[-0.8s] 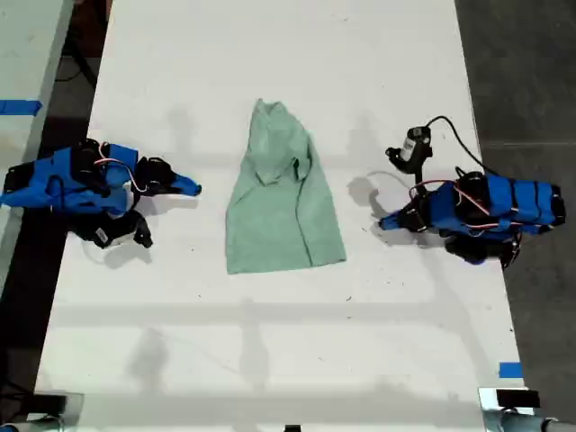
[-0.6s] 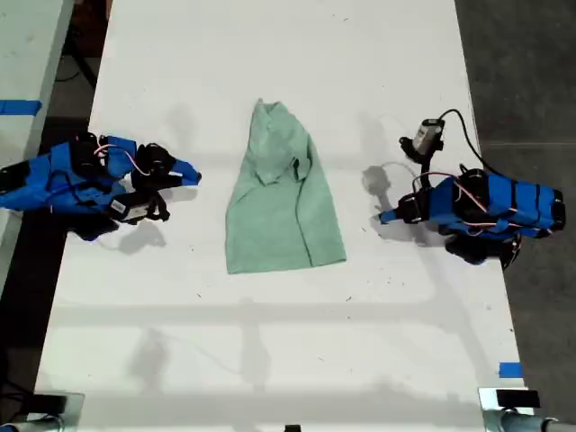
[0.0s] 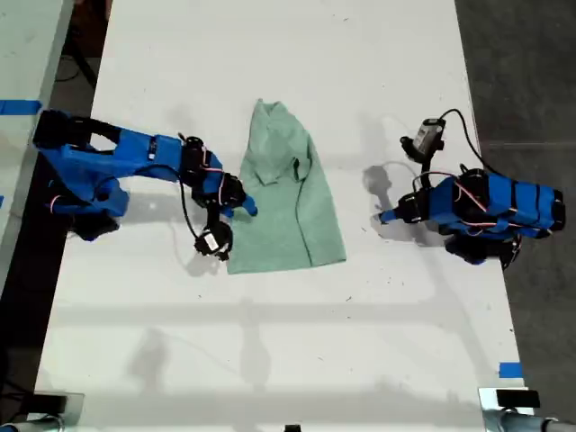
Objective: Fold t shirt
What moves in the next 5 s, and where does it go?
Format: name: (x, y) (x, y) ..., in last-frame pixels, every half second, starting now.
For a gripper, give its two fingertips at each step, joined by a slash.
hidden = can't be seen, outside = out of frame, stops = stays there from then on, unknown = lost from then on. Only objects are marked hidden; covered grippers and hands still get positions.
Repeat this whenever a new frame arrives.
green t-shirt: (283, 200) (281, 200) (271, 203) (257, 205) (266, 200) (271, 198) stops
left gripper: (255, 214)/(230, 216) (248, 226)/(224, 227) (228, 232)/(218, 231) (214, 228)/(207, 226) (261, 232)/(242, 228) (259, 219)/(241, 217) (207, 188)/(204, 192) (201, 181)/(199, 186) stops

